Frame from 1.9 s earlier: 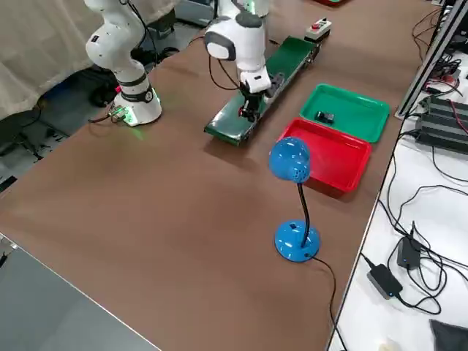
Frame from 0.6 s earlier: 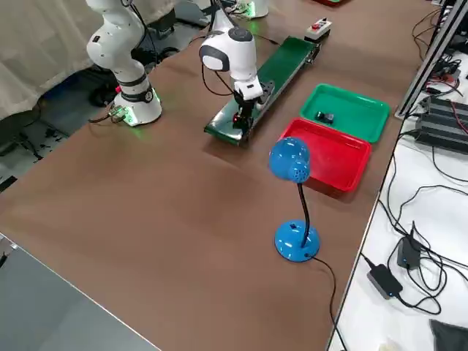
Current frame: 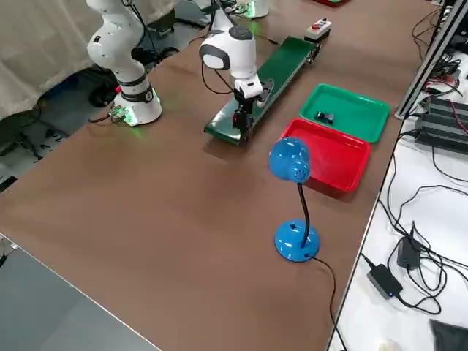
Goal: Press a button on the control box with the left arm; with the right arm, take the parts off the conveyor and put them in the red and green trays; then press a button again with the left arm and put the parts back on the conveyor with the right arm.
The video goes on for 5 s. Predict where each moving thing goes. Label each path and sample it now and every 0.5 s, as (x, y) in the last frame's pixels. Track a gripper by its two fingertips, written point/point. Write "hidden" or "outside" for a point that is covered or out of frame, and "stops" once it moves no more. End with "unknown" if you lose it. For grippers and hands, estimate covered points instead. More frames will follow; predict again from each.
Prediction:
robot's right gripper: (244, 127)/(250, 115) (281, 110)/(287, 95) (304, 101)/(314, 87) (317, 105)/(326, 91) (322, 113)/(329, 99) (324, 118)/(331, 104) (326, 118)/(332, 105) (328, 120)/(333, 110) stops

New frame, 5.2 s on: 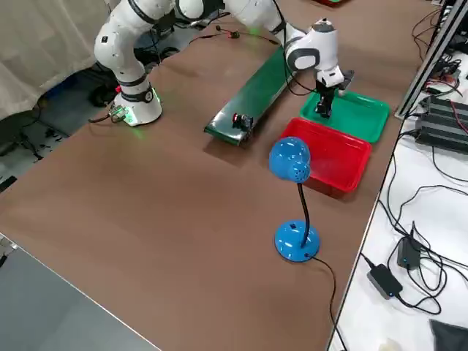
green-capped push button: (322, 110) (312, 78) (303, 59) (296, 58) (288, 57) (285, 58) (284, 60) stops
robot's right gripper: (326, 116)/(329, 111) (320, 86)/(324, 81) (299, 63)/(304, 58) (291, 53)/(295, 48) (288, 64)/(292, 60) (286, 66)/(290, 62) (285, 69)/(291, 61) (302, 70)/(311, 60) (325, 76)/(336, 64) (315, 79)/(331, 66) (289, 54)/(307, 37)

